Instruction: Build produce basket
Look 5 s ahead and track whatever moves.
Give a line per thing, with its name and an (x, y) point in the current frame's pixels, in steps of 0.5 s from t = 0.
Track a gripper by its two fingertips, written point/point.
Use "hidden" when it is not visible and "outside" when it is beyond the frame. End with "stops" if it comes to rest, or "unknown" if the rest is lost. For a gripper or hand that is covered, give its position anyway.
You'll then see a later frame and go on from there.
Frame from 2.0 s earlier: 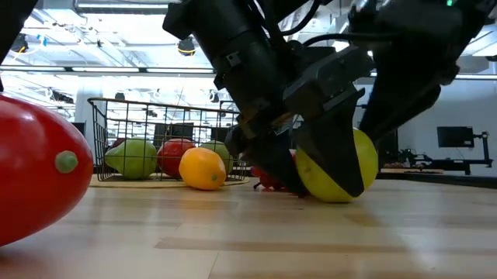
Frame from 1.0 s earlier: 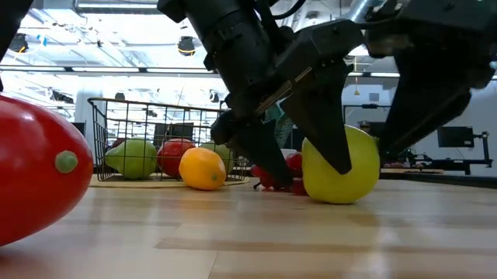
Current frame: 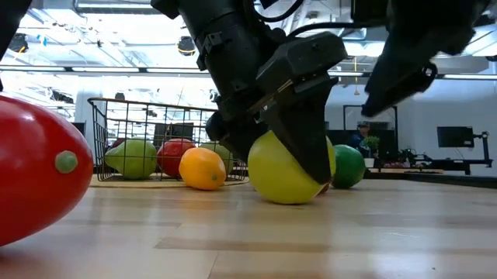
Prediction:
yellow-green apple: (291, 165) hidden hidden hidden hidden hidden hidden hidden hidden (161, 114) (164, 119)
robot's left gripper: (279, 184)/(323, 182) (281, 179)/(315, 172) (305, 5)/outside outside outside outside outside (163, 14)/(174, 12) (163, 89)/(173, 86) (165, 119)/(173, 116) (165, 131)/(170, 129)
robot's right gripper: (365, 98)/(364, 120) (407, 41)/(397, 78) outside/(419, 2) outside outside outside outside outside/(404, 11) outside/(399, 14) outside/(399, 14) outside/(400, 18)

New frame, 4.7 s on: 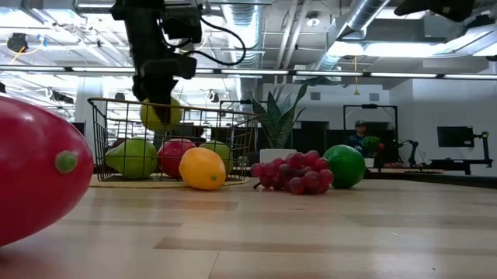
yellow-green apple: (161, 114) (167, 122) (169, 126) (174, 144) (178, 157) stops
dark green avocado: (343, 167) (343, 167) (343, 167) (343, 167) (343, 167) (343, 167) (343, 167) (336, 166) (321, 165) (319, 148) (327, 106)
robot's left gripper: (161, 126)/(167, 124) (167, 135)/(172, 132) (169, 140)/(174, 138) (173, 135)/(179, 131) (225, 59)/(237, 40) (296, 71)/(319, 52) (325, 116)/(355, 112) (328, 148)/(360, 149) (315, 162)/(344, 167) (308, 166)/(332, 172) (317, 122)/(344, 108)
robot's right gripper: outside/(399, 15) outside/(400, 18) outside/(401, 20) outside/(401, 20) (407, 5)/(413, 37) (448, 41)/(469, 64) (473, 33)/(495, 60) (478, 32)/outside (479, 32)/outside stops

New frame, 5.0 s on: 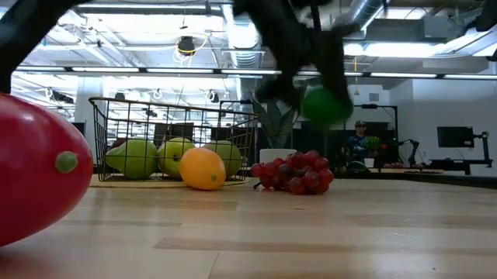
dark green avocado: (327, 106) hidden hidden hidden hidden (172, 2) (162, 30) (146, 78) (135, 109) (131, 114) (127, 119)
robot's left gripper: (317, 122)/(344, 108) outside outside outside outside outside (151, 60)/(164, 61) (136, 109)/(141, 110) (137, 116)/(139, 114) stops

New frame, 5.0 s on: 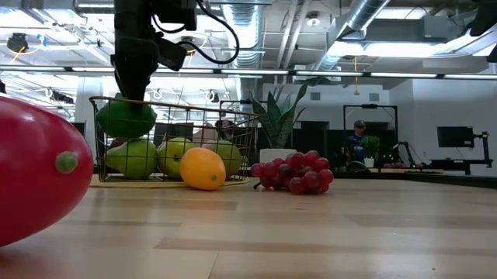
orange-yellow lemon: (203, 169) (203, 169) (203, 169) (203, 169) (203, 169) (203, 169) (203, 169) (205, 169) (209, 168) (212, 168) (214, 165)
robot's left gripper: (135, 116)/(137, 113) (179, 73)/(187, 52) (238, 28)/outside (292, 105)/(312, 81) (301, 144)/(315, 140) (222, 119)/(261, 116) (170, 119)/(223, 122) (182, 119)/(236, 117) (176, 148)/(229, 153) (182, 179)/(234, 187) (189, 176)/(218, 183)
robot's right gripper: (470, 37)/(489, 62) (471, 37)/(489, 62) (471, 37)/(488, 61) (473, 36)/(488, 61) (474, 36)/(488, 61) (474, 36)/(488, 61) (474, 35)/(488, 60) (474, 34)/(488, 60) (475, 33)/(487, 59) (475, 31)/(487, 58) (466, 32)/(478, 58)

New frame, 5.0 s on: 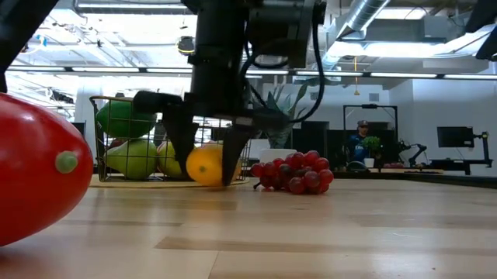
orange-yellow lemon: (214, 165) (275, 67) hidden hidden hidden hidden (193, 83) (193, 119) (193, 131) (200, 134) (204, 135)
robot's left gripper: (189, 176)/(218, 183) (247, 87)/(280, 76) outside outside outside outside (181, 45)/(193, 47) (174, 128)/(187, 132) (179, 140)/(191, 143) (188, 120)/(204, 118) (162, 27)/outside
robot's right gripper: (466, 32)/(478, 58) (445, 43)/(462, 64) (438, 46)/(457, 66) (438, 45)/(456, 66) (438, 45)/(456, 66) (438, 45)/(457, 66) (439, 46)/(458, 66) (439, 46)/(458, 66) (438, 44)/(457, 65) (433, 40)/(453, 63) (439, 39)/(460, 64)

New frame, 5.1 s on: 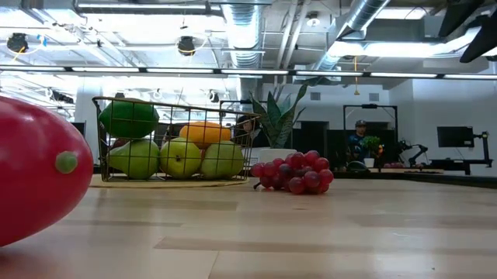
red mango: (35, 169) (35, 169) (35, 169) (35, 169) (39, 169) (67, 139) (118, 11) hidden hidden hidden hidden
robot's left gripper: (138, 3)/outside outside outside (41, 103)/outside (50, 184)/outside (58, 185)/outside outside outside outside outside outside
robot's right gripper: (438, 38)/(460, 63) (437, 19)/(452, 51) (450, 6)/(456, 43) stops

